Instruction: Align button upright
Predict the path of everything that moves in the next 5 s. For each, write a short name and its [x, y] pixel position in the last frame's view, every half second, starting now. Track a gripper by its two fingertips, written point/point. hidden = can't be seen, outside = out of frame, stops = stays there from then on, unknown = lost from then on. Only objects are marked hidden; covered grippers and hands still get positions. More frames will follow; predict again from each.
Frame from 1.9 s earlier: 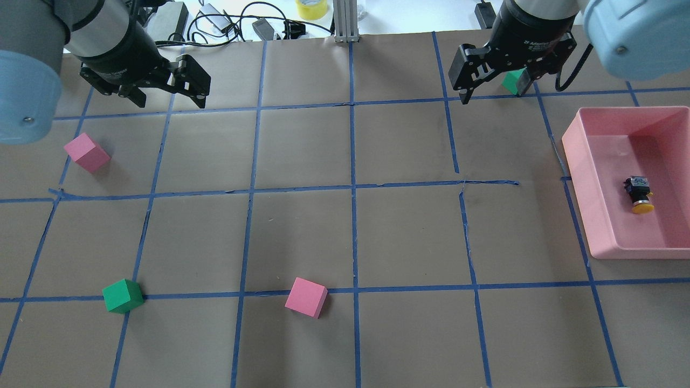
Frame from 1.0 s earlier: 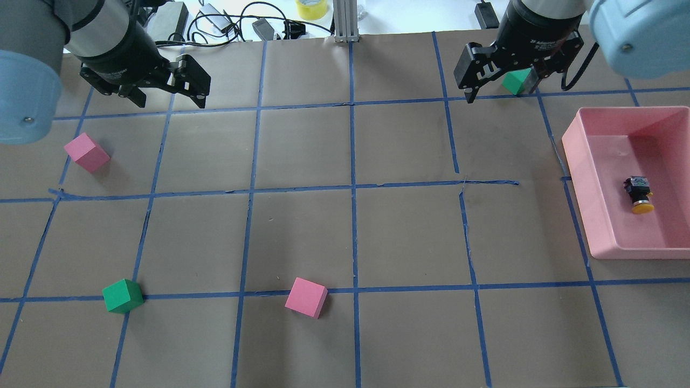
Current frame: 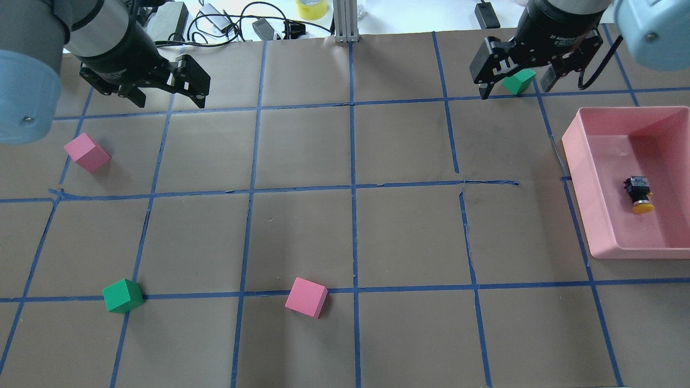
robot's right gripper: [485, 94]/[541, 88] [483, 93]/[540, 88] [482, 93]/[539, 88] [482, 93]/[539, 88] [484, 93]/[541, 88] [507, 87]/[563, 84] [589, 84]/[643, 89] [627, 103]/[675, 107] [623, 126]/[669, 130] [618, 137]/[662, 141] [627, 151]/[668, 154]

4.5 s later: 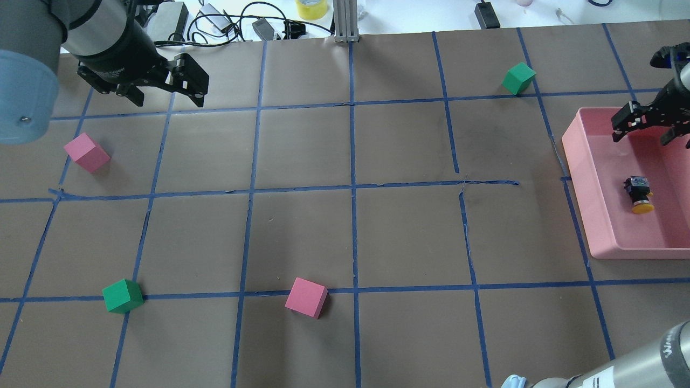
yellow-capped black push button: [639, 194] [639, 194] [639, 194] [639, 194] [639, 194] [639, 194] [639, 194] [639, 194] [639, 194] [640, 192] [650, 182]
robot's right gripper: [618, 138]/[662, 141] [627, 152]/[668, 154] [620, 164]/[660, 167] [618, 170]/[657, 174] [616, 177]/[654, 181] [615, 178]/[653, 180] [616, 179]/[655, 182] [617, 182]/[655, 183] [617, 187]/[655, 189] [623, 190]/[646, 191] [636, 180]/[654, 180]

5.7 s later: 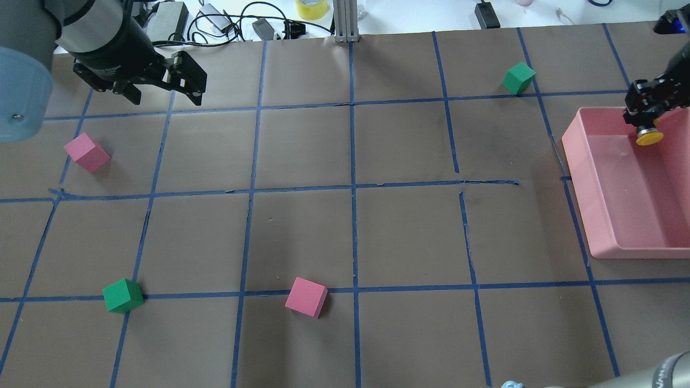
yellow-capped black push button: [646, 123] [545, 103] [426, 122] [360, 152] [348, 168] [344, 181] [342, 185] stops
robot's left gripper: [141, 100]/[197, 100] [141, 99]/[197, 100] [141, 100]/[197, 100] [141, 100]/[197, 100] [141, 100]/[198, 100] [141, 100]/[197, 100] [141, 100]/[197, 100] [141, 100]/[197, 100] [143, 100]/[199, 101] [157, 106]/[210, 106] [202, 127]/[253, 122]
robot's right gripper: [631, 121]/[651, 120] [522, 95]/[542, 93] [402, 119]/[421, 118] [352, 148]/[369, 148] [334, 168]/[351, 167] [335, 179]/[351, 178] [335, 180]/[351, 179] [325, 174]/[362, 169] [370, 144]/[415, 137] [456, 113]/[512, 107] [471, 108]/[529, 102]

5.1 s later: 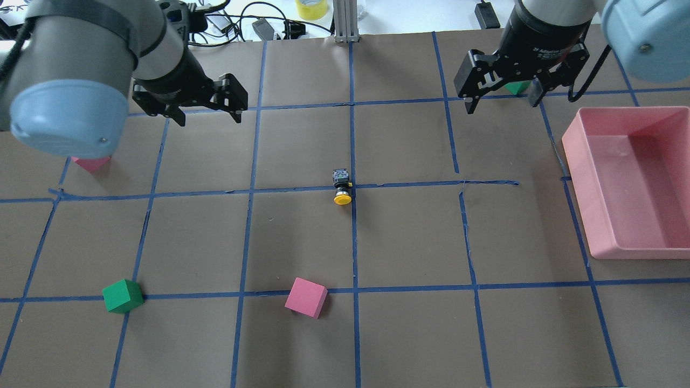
yellow-capped black push button: [342, 186] [342, 186] [342, 186] hidden hidden hidden hidden hidden [345, 154] [347, 160] [349, 167]
robot's left gripper: [211, 130]/[261, 126] [267, 164]/[313, 160] [301, 193]/[343, 189] [316, 198]/[354, 192] [323, 202]/[357, 198] [331, 199]/[352, 197] [337, 185]/[353, 184] [333, 160]/[351, 156] [351, 167]/[365, 154] [355, 167]/[363, 150] [354, 172]/[360, 156]

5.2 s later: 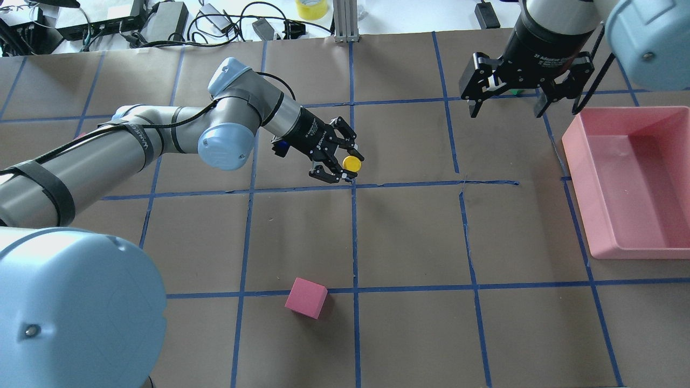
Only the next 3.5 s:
robot's left gripper: [356, 175]/[362, 160] [360, 180]/[365, 165] [355, 186]/[364, 160] [334, 171]/[350, 135] [303, 140]/[328, 95] [264, 128]/[303, 79] [220, 122]/[275, 99] [173, 97]/[228, 102]

